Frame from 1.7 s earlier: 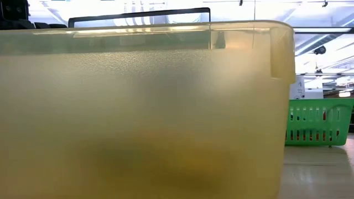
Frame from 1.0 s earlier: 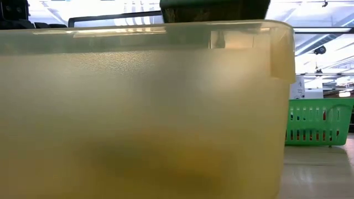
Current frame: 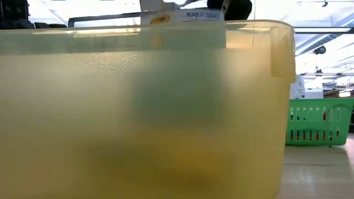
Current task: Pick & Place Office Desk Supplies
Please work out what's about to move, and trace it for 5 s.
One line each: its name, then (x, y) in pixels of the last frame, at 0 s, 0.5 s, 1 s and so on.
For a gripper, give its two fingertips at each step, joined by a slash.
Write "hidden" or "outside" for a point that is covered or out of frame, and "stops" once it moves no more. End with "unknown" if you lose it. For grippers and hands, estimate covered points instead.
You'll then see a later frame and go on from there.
teal crayon box: (181, 67) (185, 75) (186, 78) stops
robot's right gripper: outside (179, 1)/(179, 1) (183, 13)/(183, 14) (182, 4)/(183, 19) outside outside/(322, 16) outside outside outside outside outside

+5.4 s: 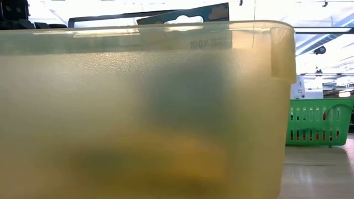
robot's left gripper: (66, 27)/(65, 27) (66, 27)/(65, 27) (66, 27)/(65, 27) (66, 27)/(65, 27) (66, 27)/(65, 27) (66, 27)/(65, 27) (66, 27)/(65, 27) (66, 27)/(65, 27) (66, 27)/(65, 27) (65, 23)/(65, 23) (69, 13)/(68, 13)

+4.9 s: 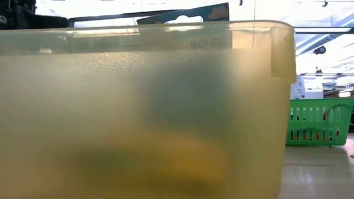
black desk shelf: (139, 78) (139, 78) (139, 78) (139, 78) (139, 78) (139, 78) (137, 77) (135, 75) (134, 74) stops
robot's left gripper: (67, 13)/(66, 13) outside outside outside outside outside outside outside outside outside outside

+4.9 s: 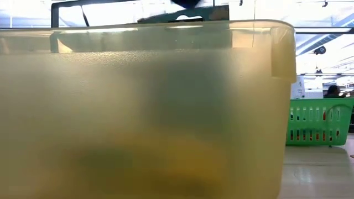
teal crayon box: (185, 80) (187, 85) (187, 85) (187, 85) (187, 85) (187, 85) (187, 85) (187, 85) (179, 87) (166, 89) (158, 92)
translucent yellow plastic bin: (132, 113) (132, 113) (132, 113) (132, 113) (132, 113) (132, 113) (132, 113) (132, 113) (124, 113) (112, 115) (104, 116)

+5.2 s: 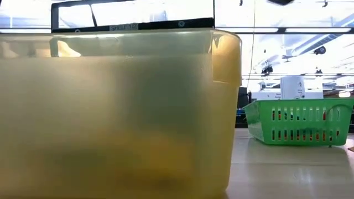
teal crayon box: (159, 91) (159, 91) (159, 91) (158, 91) (157, 91) (157, 91) (157, 91) (156, 91) (156, 91) (155, 91) (148, 93)
translucent yellow plastic bin: (105, 115) (105, 115) (105, 115) (103, 115) (101, 114) (100, 114) (100, 114) (100, 114) (100, 114) (98, 114) (93, 114)

